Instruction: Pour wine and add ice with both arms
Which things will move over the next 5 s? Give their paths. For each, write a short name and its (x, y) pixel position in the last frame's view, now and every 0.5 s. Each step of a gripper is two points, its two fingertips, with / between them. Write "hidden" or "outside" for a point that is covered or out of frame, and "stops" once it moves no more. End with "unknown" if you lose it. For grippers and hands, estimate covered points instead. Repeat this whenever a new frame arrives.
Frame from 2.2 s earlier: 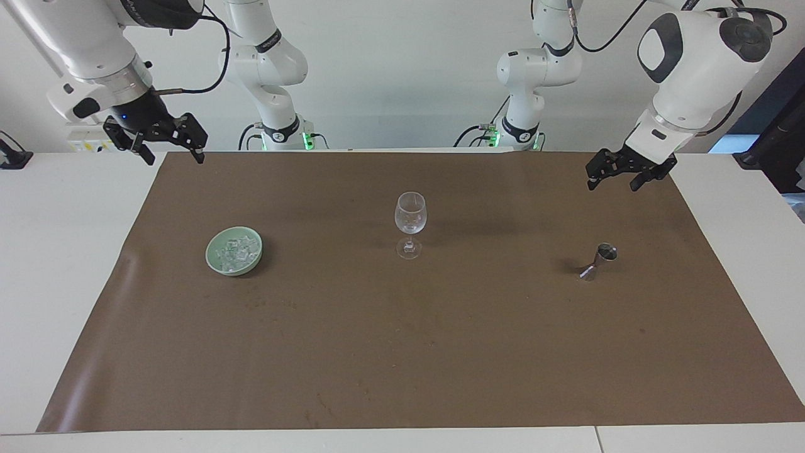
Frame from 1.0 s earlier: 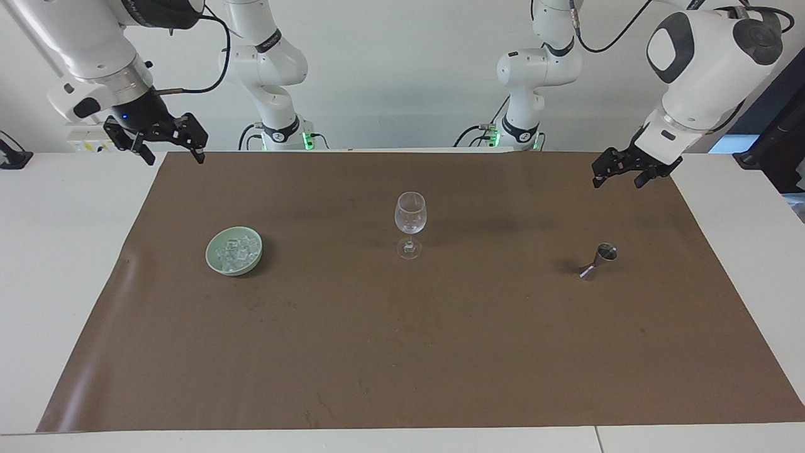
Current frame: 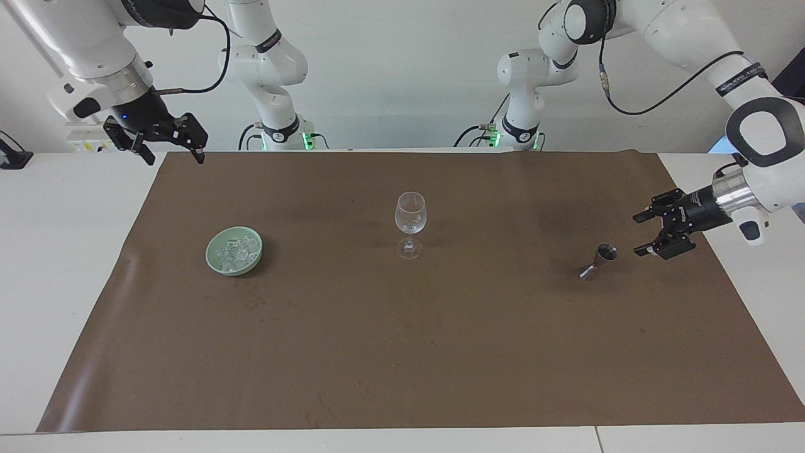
metal jigger: (597, 262) (597, 262) (597, 262) (597, 262) (597, 262) (597, 262) (597, 262) (596, 260) (601, 241) (576, 220) (539, 200)
robot's left gripper: (638, 251)/(637, 221) (645, 272)/(638, 241) (648, 286)/(633, 255) (631, 274)/(613, 245) (609, 278)/(591, 249) (605, 278)/(587, 252) (602, 278)/(585, 253) (593, 270)/(588, 264) (592, 254)/(587, 247) (575, 231)/(572, 224) (531, 208)/(530, 200)

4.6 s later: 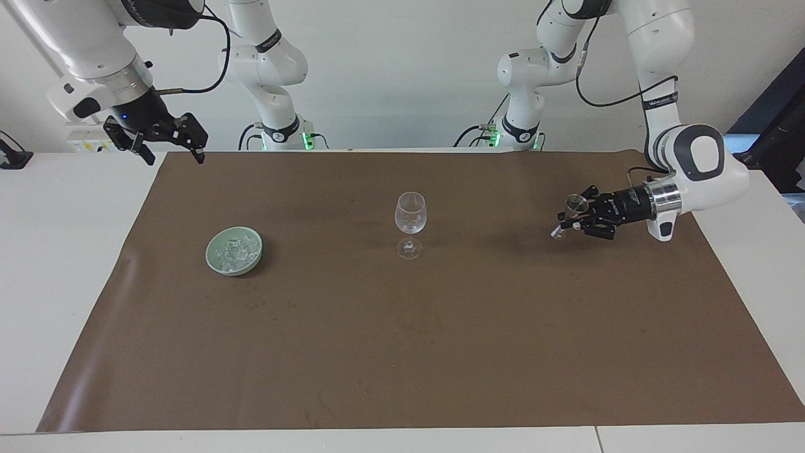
metal jigger: (569, 215) (530, 195) (483, 196) (453, 194) (447, 199) (445, 203) stops
robot's left gripper: (563, 226)/(560, 219) (524, 206)/(523, 198) (477, 208)/(476, 200) (452, 204)/(452, 197) (447, 208)/(447, 201) (445, 213)/(445, 206) stops

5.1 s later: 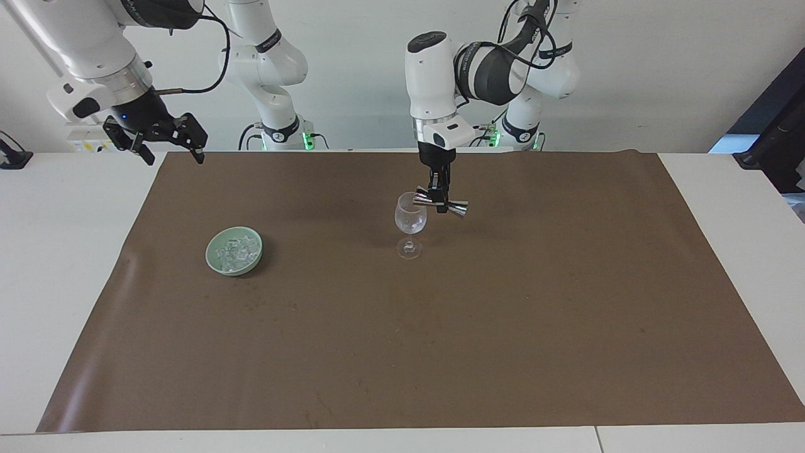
metal jigger: (441, 203) (443, 198) (443, 198) (456, 203) (495, 212) (558, 226) (590, 246) (604, 262) (604, 266) stops
robot's left gripper: (443, 212)/(444, 208) (445, 208)/(446, 203) (444, 206)/(445, 201) (455, 214)/(454, 208) (494, 223)/(493, 216) (558, 236)/(554, 229) (587, 257)/(583, 250) (599, 274)/(594, 267) (600, 276)/(595, 269) (595, 273)/(590, 266) (608, 280)/(587, 252)
robot's right gripper: (153, 162)/(200, 160) (156, 162)/(203, 160) (167, 170)/(214, 167) (180, 197)/(224, 195) (194, 223)/(234, 221) (211, 245)/(241, 244) (223, 252)/(250, 252) (229, 254)/(252, 253) stops

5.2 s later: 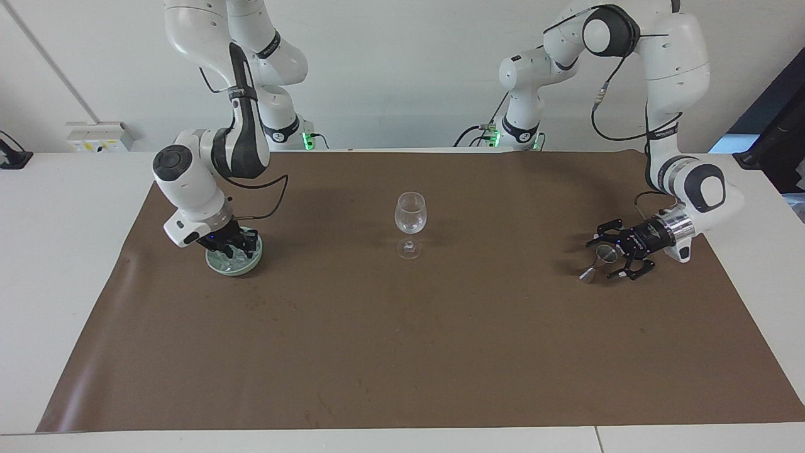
clear ice cube: (240, 255) (240, 256) (242, 255) (261, 241) (319, 206) (382, 188) (412, 189) (415, 193) (413, 211) (411, 225) (410, 225)
robot's left gripper: (609, 276)/(589, 247) (634, 273)/(620, 244) (637, 250)/(640, 224) (630, 225)/(652, 210) (635, 210)/(671, 206) (617, 189)/(656, 188) (607, 186)/(646, 186) stops
robot's right gripper: (231, 256)/(250, 256) (233, 256)/(248, 256) (237, 257)/(245, 257) (241, 248)/(250, 248) (303, 210)/(313, 210) (386, 189)/(396, 188) (409, 195)/(418, 193) (410, 196)/(419, 195) (407, 198)/(424, 195) (397, 197)/(416, 194) (310, 188)/(353, 186)

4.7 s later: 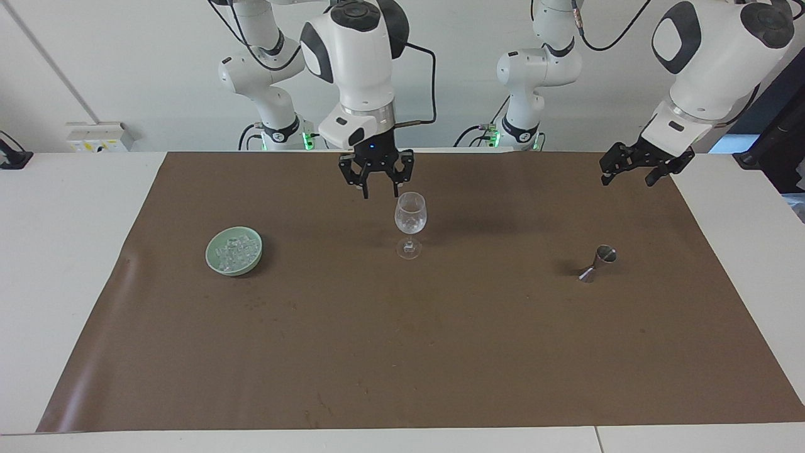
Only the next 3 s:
robot's right gripper: (368, 196)/(395, 195) (263, 170)/(309, 169) (183, 175)/(230, 175) (139, 163)/(185, 165) (138, 156)/(184, 156) (146, 160)/(193, 159) (145, 160)/(192, 160)

